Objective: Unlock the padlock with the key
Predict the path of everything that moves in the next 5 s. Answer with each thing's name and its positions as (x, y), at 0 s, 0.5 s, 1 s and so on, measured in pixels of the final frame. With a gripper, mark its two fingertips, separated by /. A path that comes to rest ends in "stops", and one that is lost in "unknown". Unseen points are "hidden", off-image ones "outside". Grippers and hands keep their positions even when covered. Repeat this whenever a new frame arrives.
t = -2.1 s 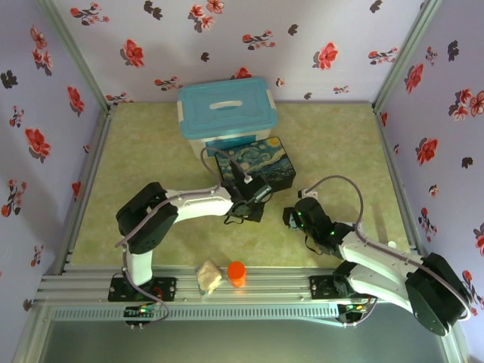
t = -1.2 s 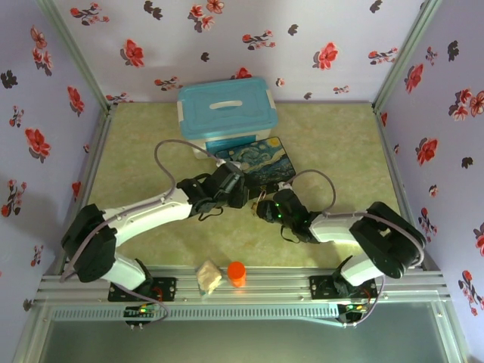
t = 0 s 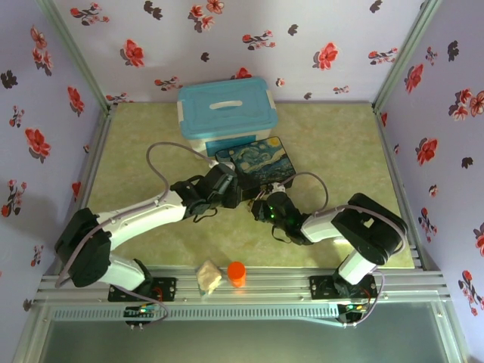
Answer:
robot's left gripper: (227, 192)/(237, 193) (214, 183)/(229, 184) (214, 178)/(230, 180) (218, 174)/(231, 177) stops
robot's right gripper: (255, 204)/(257, 205) (261, 206)/(261, 206) (257, 204)/(257, 204) (257, 201)/(257, 201) (266, 195)/(266, 195) (264, 195)/(267, 200) (249, 197)/(257, 201) (251, 196)/(254, 197) (254, 197)/(256, 198) (259, 198)/(261, 199) (261, 201)/(268, 204)

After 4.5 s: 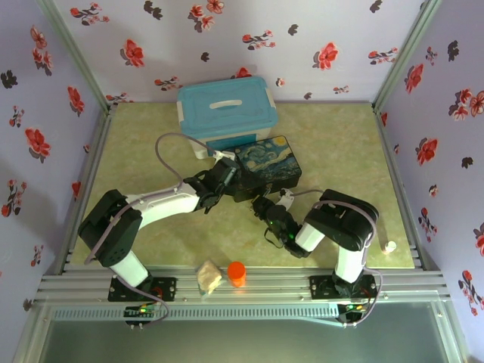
brass padlock: (260, 198) (263, 199) (265, 201) (268, 202) (266, 197) (265, 193) (267, 187) (269, 183) stops
robot's left gripper: (220, 176)/(232, 178) (220, 176)/(232, 178) (219, 176)/(231, 178) (217, 175)/(229, 177) (221, 175)/(232, 177) (221, 175)/(232, 176) (221, 176)/(232, 178) (211, 197)/(221, 200) (225, 164)/(246, 168) (240, 171)/(257, 182) (242, 172)/(254, 185)
robot's right gripper: (259, 198)/(261, 199) (261, 201)/(269, 204) (260, 205)/(264, 206) (267, 208)/(269, 209) (265, 206)/(266, 207) (260, 197)/(261, 198) (264, 189)/(264, 190) stops

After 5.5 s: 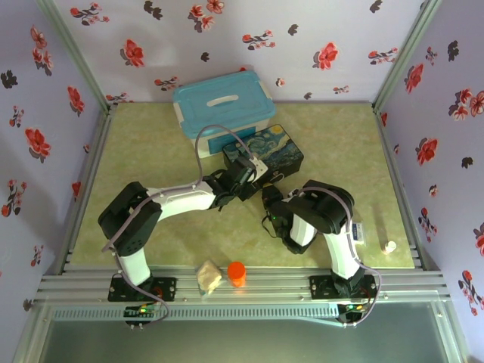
Starry Night tin box: (263, 160) (264, 158) (267, 159) (271, 162) (273, 163) (266, 161) stops
brass padlock: (272, 182) (280, 177) (284, 178) (287, 181) (290, 182) (278, 183) (280, 181) (280, 182) (282, 181) (281, 181) (277, 181)
robot's left gripper: (243, 173)/(254, 185) (245, 173)/(255, 185) (248, 174)/(258, 185) (251, 176)/(260, 187) (252, 178)/(261, 189) (247, 177)/(256, 188) stops
robot's right gripper: (268, 185)/(268, 186) (276, 180)/(276, 181) (280, 181)/(280, 182) (283, 184)/(283, 185) (286, 186)/(286, 187) (293, 187)/(293, 190) (276, 182)/(285, 186) (273, 199)/(285, 196) (280, 188)/(290, 187) (275, 187)/(288, 185) (270, 192)/(285, 189)

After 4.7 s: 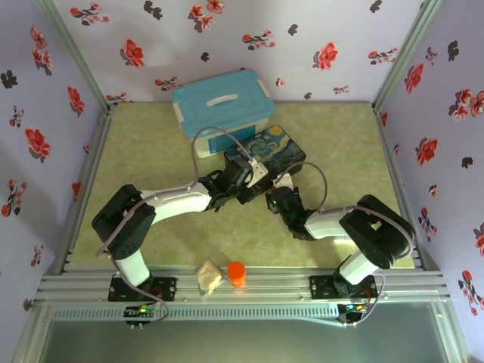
Starry Night tin box: (265, 161) (263, 160) (265, 159) (267, 157) (267, 157) (266, 158) (262, 163) (257, 167) stops
brass padlock: (280, 182) (275, 181) (281, 178) (286, 176) (286, 175) (284, 176) (276, 183) (268, 190) (263, 194) stops
small metal key: hidden hidden hidden hidden (278, 183) (277, 184) (268, 191) (259, 198) (254, 203) hidden hidden
robot's left gripper: (246, 177)/(256, 188) (246, 178)/(255, 188) (249, 178)/(258, 189) (237, 200)/(245, 210) (239, 172)/(255, 185) (249, 162)/(265, 176) (249, 161)/(265, 175) (240, 161)/(256, 173) (238, 168)/(251, 178) (240, 168)/(252, 177) (244, 168)/(254, 176)
robot's right gripper: (272, 192)/(288, 189) (272, 187)/(285, 185) (281, 182)/(292, 182) (285, 179)/(296, 180) (304, 157)/(319, 162) (312, 129)/(324, 137) (296, 138)/(304, 143) (285, 160)/(293, 163) (277, 184)/(290, 186) (258, 205)/(272, 199) (259, 196)/(265, 194)

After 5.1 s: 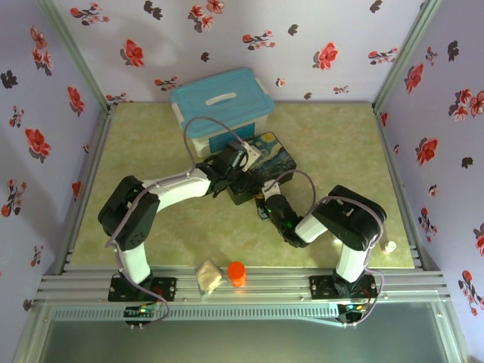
Starry Night tin box: (256, 168) (256, 168) (254, 170) (249, 170) stops
brass padlock: (262, 193) (272, 189) hidden hidden hidden hidden hidden hidden hidden hidden hidden
robot's left gripper: (244, 168)/(254, 176) (245, 168)/(254, 176) (240, 169)/(250, 177) (235, 169)/(247, 177) (217, 161)/(231, 170) (210, 157)/(226, 164) (207, 166)/(223, 173) (206, 167)/(224, 173) (199, 182)/(217, 184) (197, 189)/(215, 190) (189, 188)/(209, 189)
robot's right gripper: (260, 195)/(266, 193) (276, 188)/(281, 187) (276, 190)/(281, 189) (285, 209)/(289, 207) (288, 221)/(293, 218) (293, 224)/(295, 221) (299, 229)/(305, 216) (287, 208)/(307, 189) (295, 217)/(319, 218) (294, 215)/(315, 217) (303, 221)/(325, 224)

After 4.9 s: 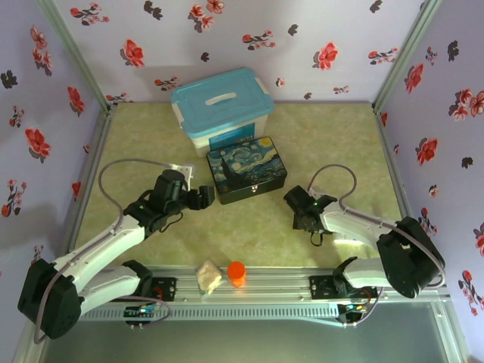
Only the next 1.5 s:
robot's left gripper: (193, 188)/(212, 189) (141, 174)/(170, 172) (120, 184)/(147, 178) (127, 173)/(153, 168)
robot's right gripper: (303, 221)/(324, 224) (308, 184)/(336, 189) (332, 182)/(359, 187) (331, 166)/(357, 172)

